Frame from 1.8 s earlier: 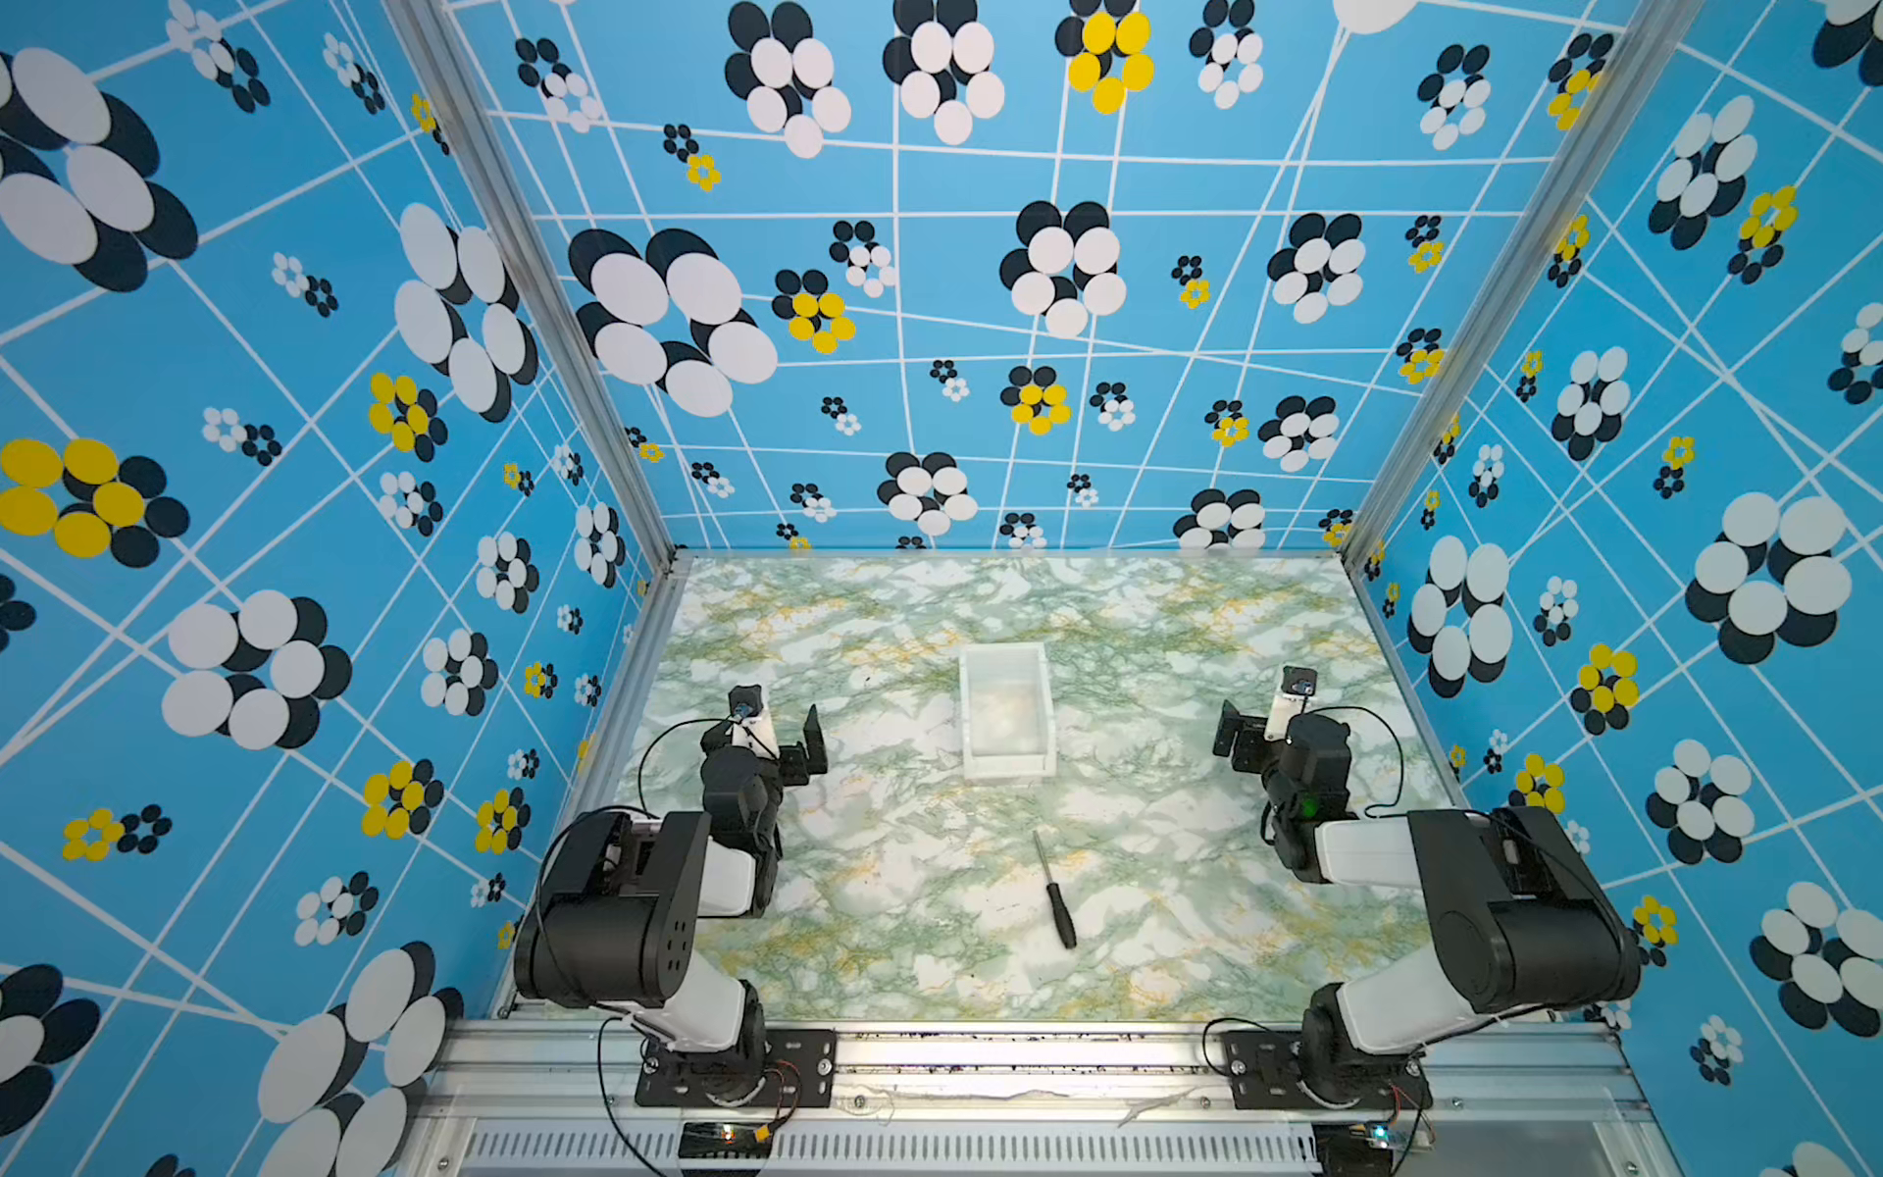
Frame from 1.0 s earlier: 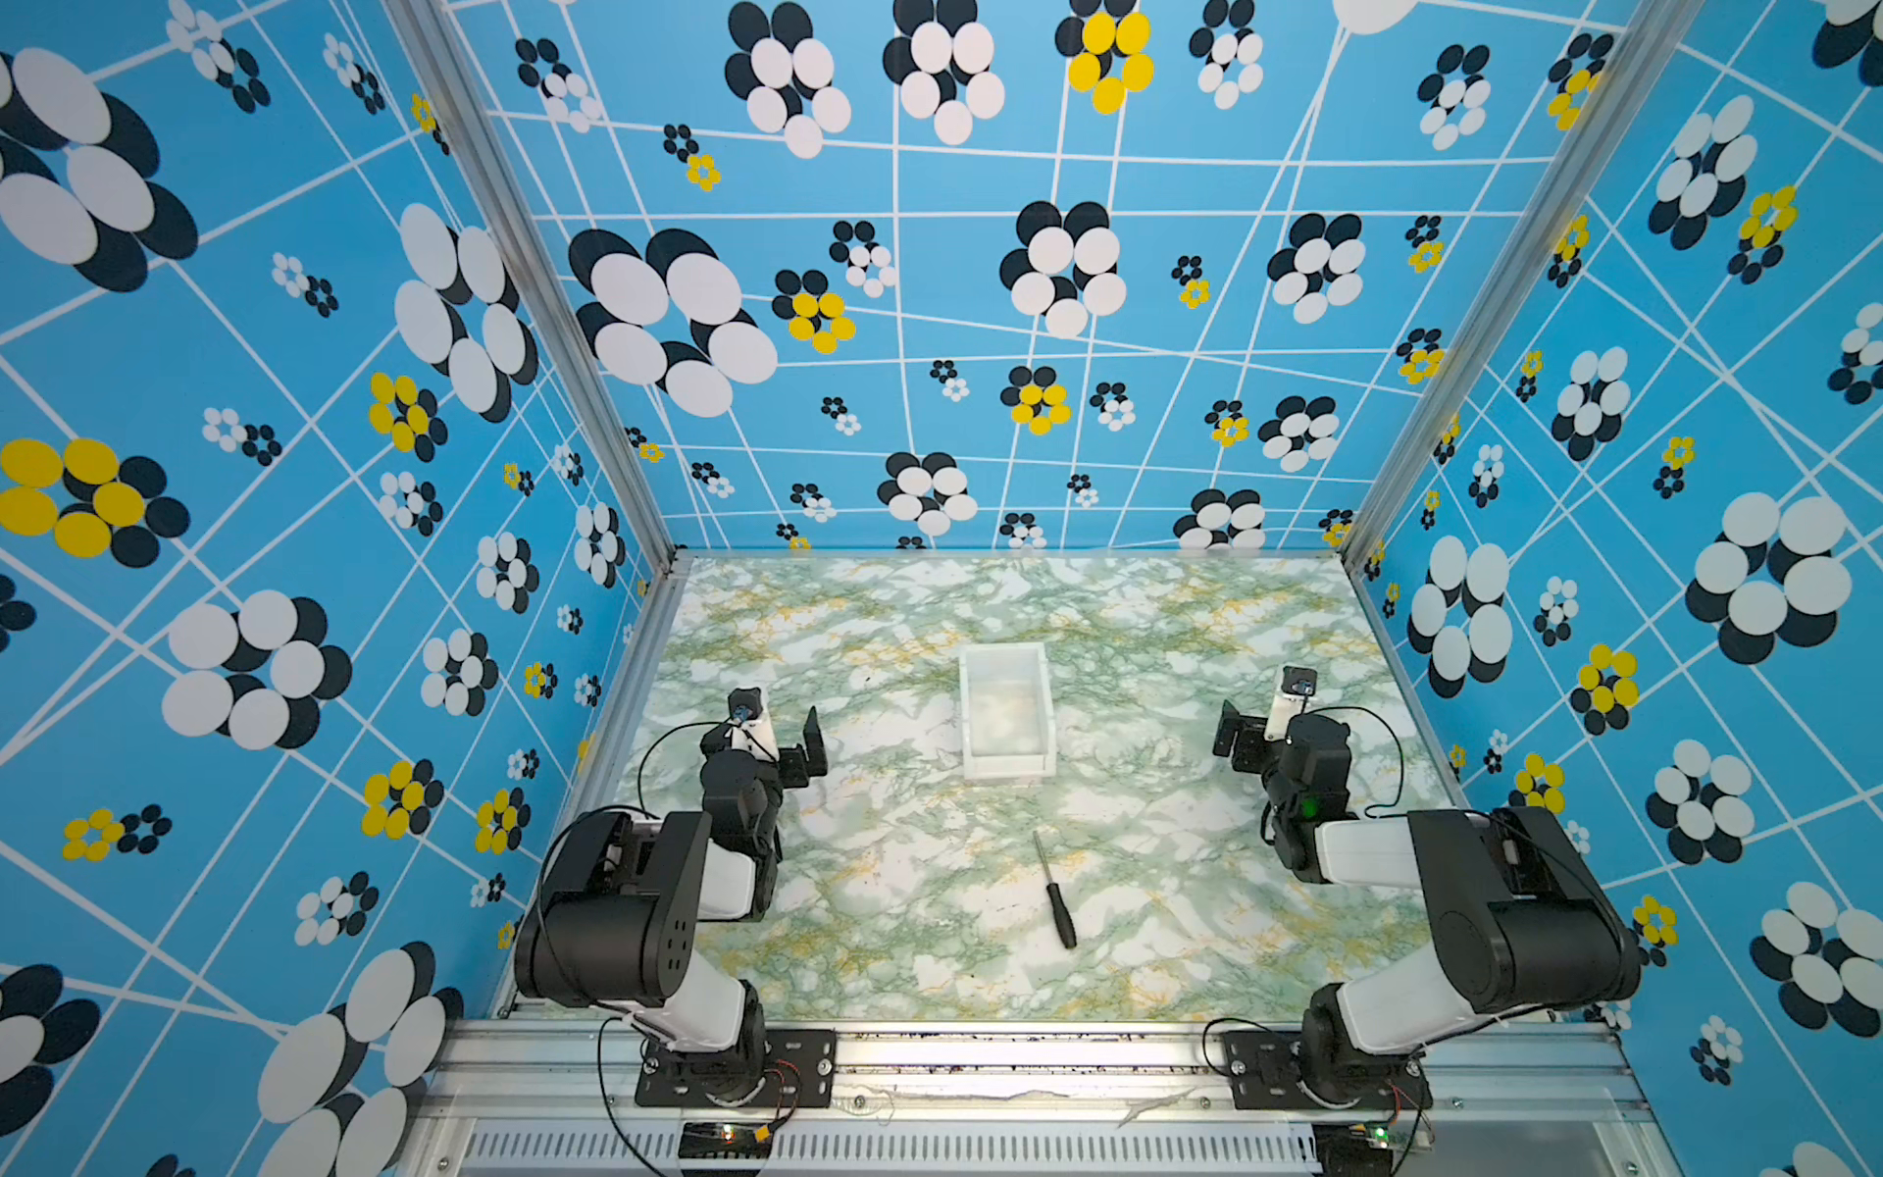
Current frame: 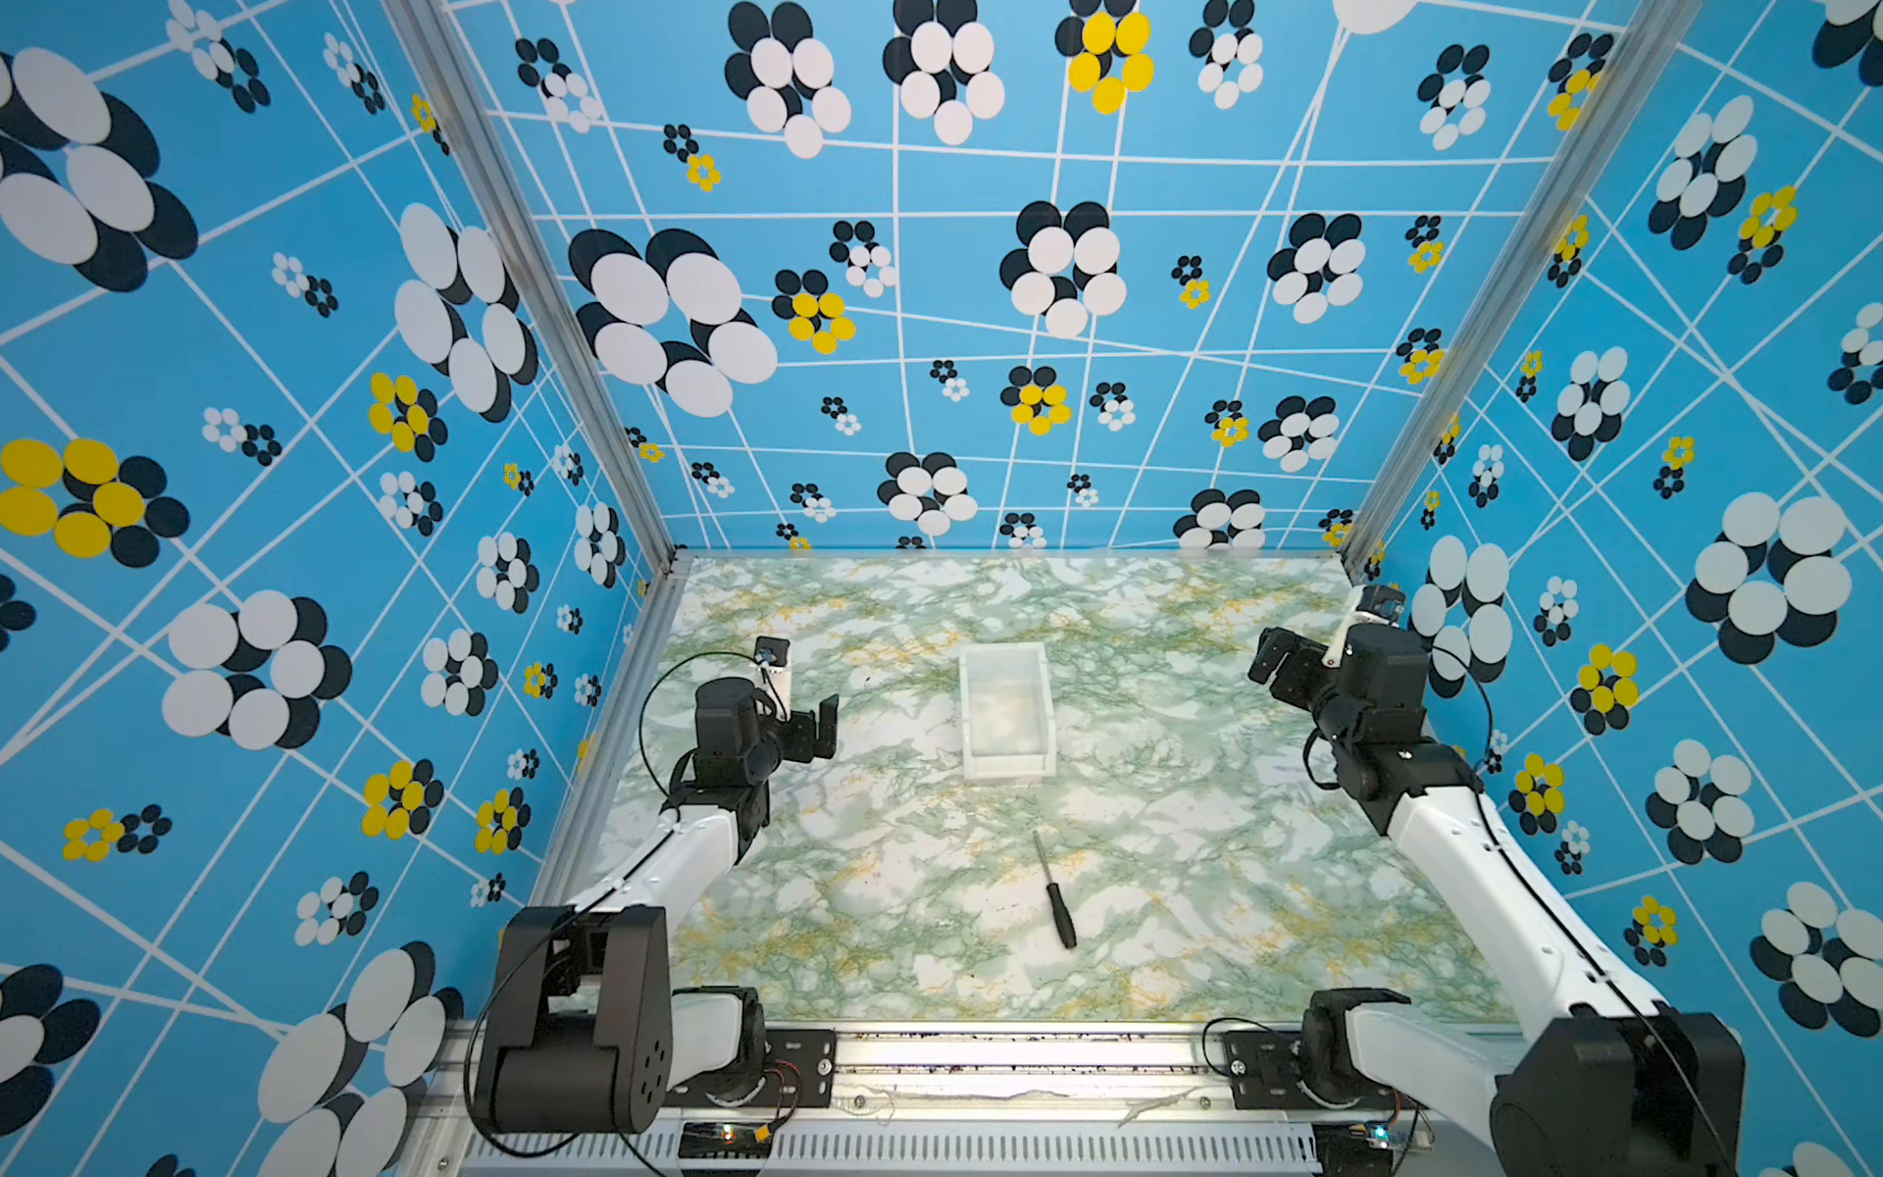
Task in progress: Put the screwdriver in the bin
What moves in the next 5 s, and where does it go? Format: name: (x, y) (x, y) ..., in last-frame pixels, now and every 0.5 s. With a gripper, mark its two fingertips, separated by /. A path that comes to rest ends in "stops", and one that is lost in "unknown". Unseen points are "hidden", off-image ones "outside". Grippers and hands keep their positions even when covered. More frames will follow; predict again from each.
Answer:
robot's left gripper: (764, 684)/(833, 697) (779, 702)/(845, 731) (778, 702)/(847, 729) (773, 699)/(845, 721) (777, 701)/(848, 721) (781, 704)/(851, 722) (784, 705)/(853, 723) (783, 697)/(853, 716) (818, 724)/(881, 750) (838, 730)/(898, 765) (834, 729)/(895, 765)
robot's right gripper: (1264, 634)/(1336, 662) (1144, 754)/(1200, 764) (1077, 883)/(1116, 876) (1046, 916)/(1083, 905) (1051, 918)/(1079, 910) (1050, 925)/(1077, 917) (1052, 925)/(1065, 921) (1059, 922)/(1072, 918) (1076, 891)/(1089, 888) (1108, 862)/(1122, 860) (1047, 780)/(1060, 776)

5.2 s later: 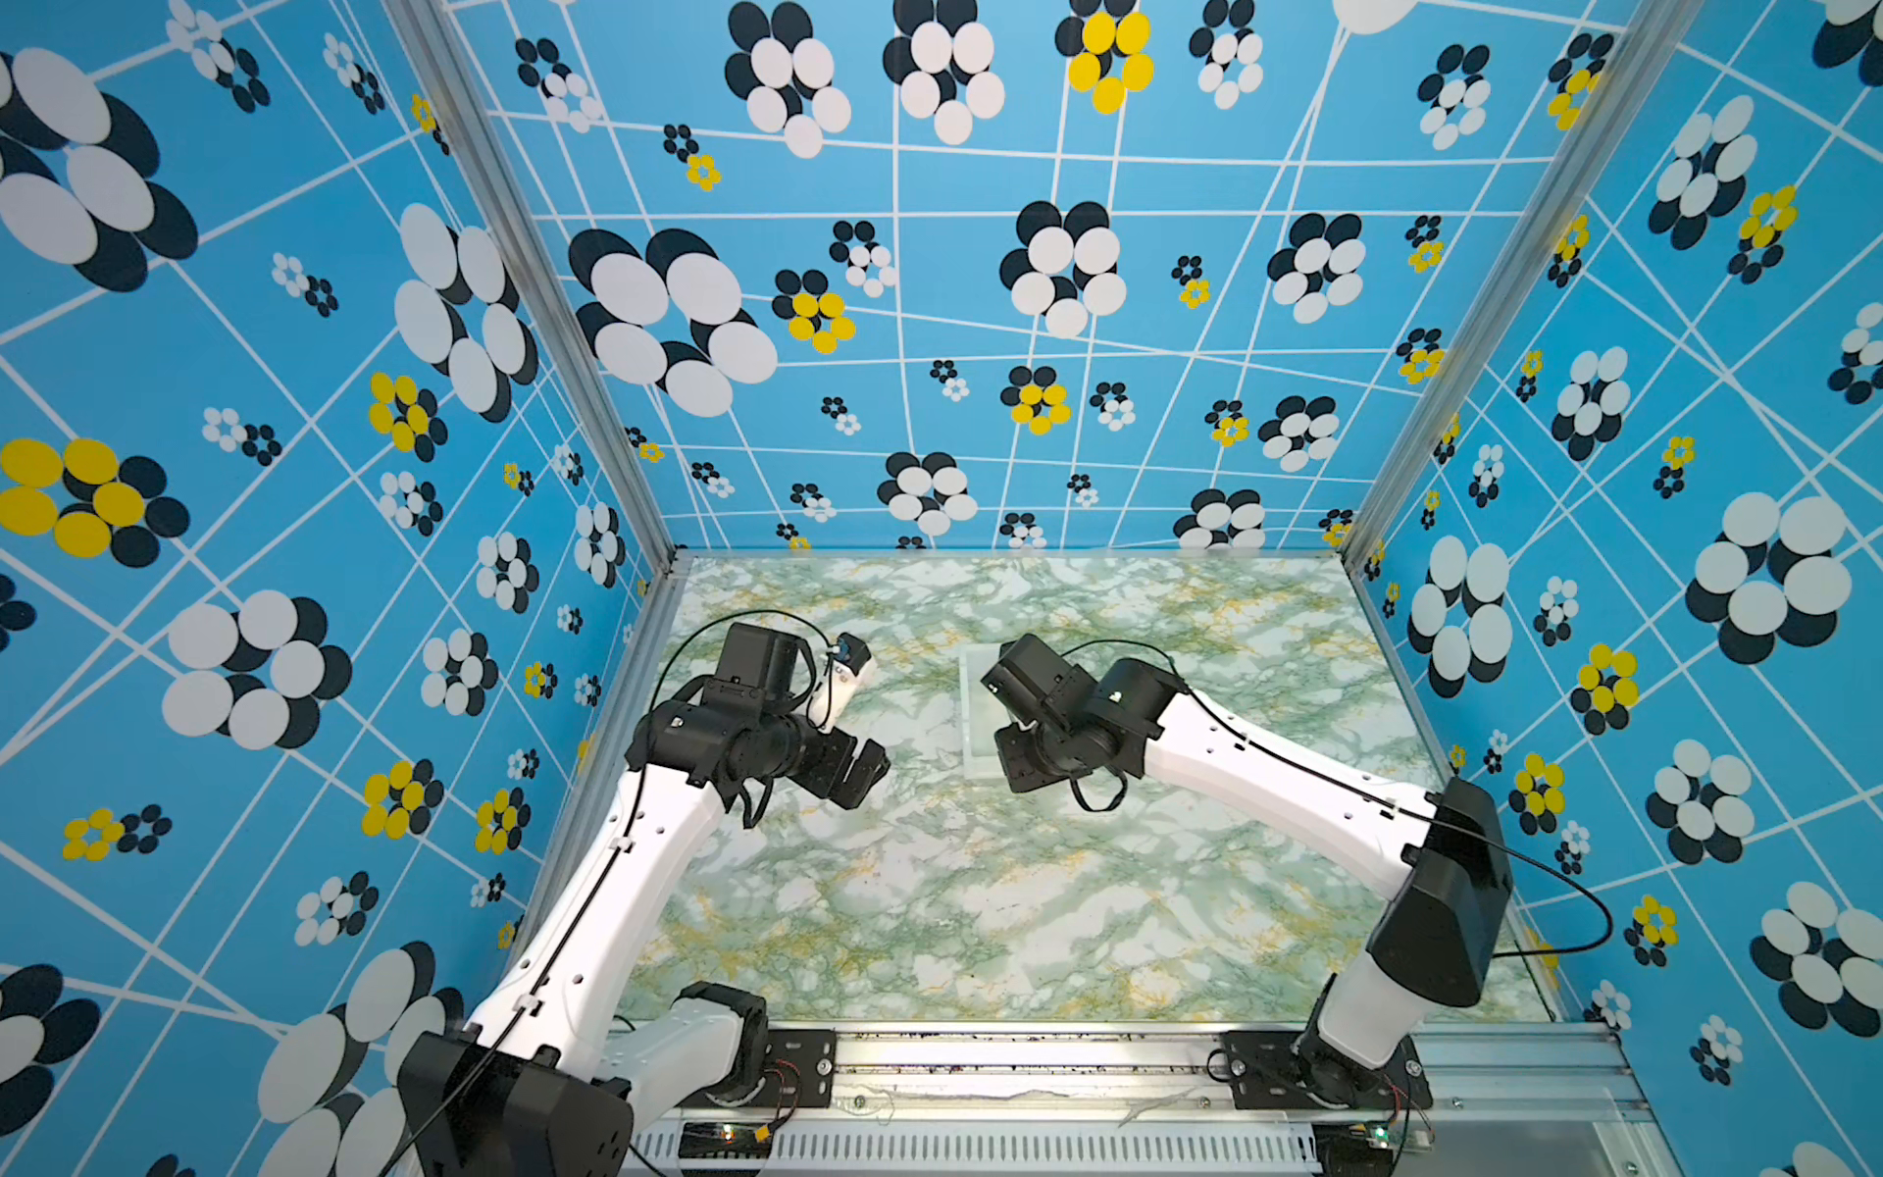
robot's left gripper: (827, 724)/(890, 763) (809, 719)/(875, 758) (805, 722)/(871, 758) (809, 723)/(874, 757) (812, 724)/(876, 756) (812, 725)/(876, 756) (812, 727)/(876, 758) (803, 727)/(869, 756) (777, 704)/(848, 718) (747, 722)/(818, 724) (741, 709)/(811, 707)
robot's right gripper: (1017, 760)/(1030, 756) (990, 723)/(1003, 719) (994, 712)/(1005, 707) (1003, 728)/(1014, 723) (1004, 728)/(1015, 723) (1005, 742)/(1016, 737) (1001, 744)/(1020, 735) (1002, 695)/(1034, 683) (1073, 683)/(1135, 675) (1142, 688)/(1203, 685) (1210, 664)/(1271, 673)

